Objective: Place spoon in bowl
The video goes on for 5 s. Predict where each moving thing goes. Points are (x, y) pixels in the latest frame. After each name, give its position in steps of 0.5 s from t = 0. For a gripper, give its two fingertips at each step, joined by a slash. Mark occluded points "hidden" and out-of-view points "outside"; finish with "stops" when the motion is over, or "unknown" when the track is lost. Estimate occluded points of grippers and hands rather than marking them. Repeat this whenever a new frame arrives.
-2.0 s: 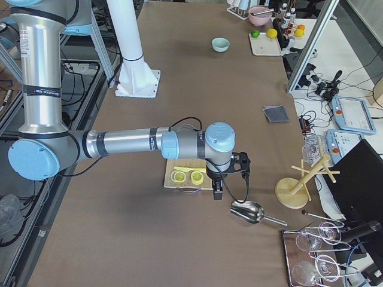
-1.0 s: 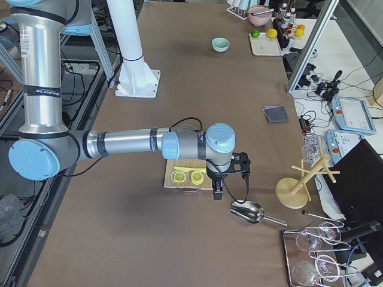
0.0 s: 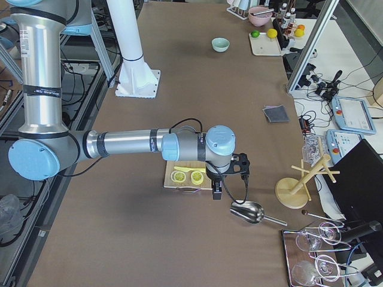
light green bowl: (220, 45) (220, 45) (220, 45) (220, 45) (220, 45) (220, 45) (220, 45) (220, 45) (220, 45) (219, 47) (215, 55)
robot's left gripper: outside outside outside outside outside (224, 5)/(221, 8) (221, 21)/(218, 25) (220, 34)/(216, 38) (219, 39)/(216, 43) (219, 42)/(217, 44) (220, 42)/(220, 42)
robot's right gripper: (214, 174)/(216, 195) (213, 177)/(214, 198) (214, 175)/(215, 196) (215, 172)/(217, 193) (214, 168)/(215, 190) (212, 158)/(215, 178) (209, 151)/(213, 170) (207, 145)/(212, 163) (206, 144)/(211, 162) (206, 143)/(210, 161) (206, 139)/(210, 157)

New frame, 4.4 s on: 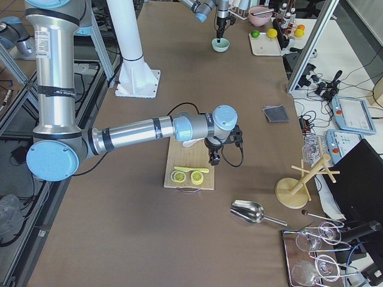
light green bowl: (220, 45) (216, 53) (211, 61) (207, 69) (196, 77) (192, 81) stops
white spoon: (191, 142) (191, 142) (191, 142) (191, 142) (191, 142) (191, 142) (191, 142) (191, 141) (192, 138) (192, 121) (191, 100)
robot's left gripper: (219, 41)/(217, 44) (219, 42)/(219, 42) (217, 48)/(217, 48) (207, 64)/(207, 64) (195, 75)/(195, 75) (192, 77)/(192, 77) (191, 78)/(191, 78) (191, 77)/(191, 78) (196, 66)/(194, 71) (206, 46)/(203, 52) (214, 36)/(210, 41)
robot's right gripper: (206, 143)/(211, 161) (206, 141)/(210, 158) (206, 133)/(209, 150) (201, 129)/(204, 144) (197, 129)/(200, 142) (196, 131)/(200, 142) (195, 133)/(199, 142) (196, 137)/(198, 142) (197, 136)/(198, 138) (205, 118)/(206, 120) (202, 89)/(202, 91)

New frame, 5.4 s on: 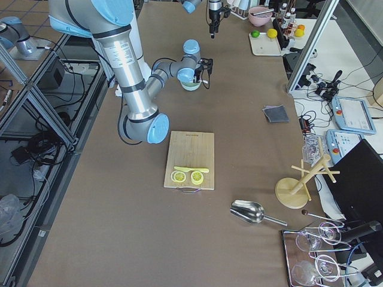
robot's left gripper: (215, 34)/(211, 39) (215, 34)/(211, 39) (217, 31)/(213, 37) (222, 20)/(218, 25) (223, 8)/(220, 12) outside/(220, 4) outside/(219, 3) outside/(219, 3) outside/(219, 0) outside/(216, 1) outside/(216, 0)
robot's right gripper: (198, 80)/(198, 82) (199, 78)/(198, 83) (205, 79)/(202, 91) (213, 104)/(212, 118) (218, 140)/(220, 156) (218, 173)/(223, 192) (218, 180)/(222, 200) (219, 179)/(223, 199) (221, 179)/(225, 199) (222, 178)/(227, 198) (226, 174)/(231, 194)

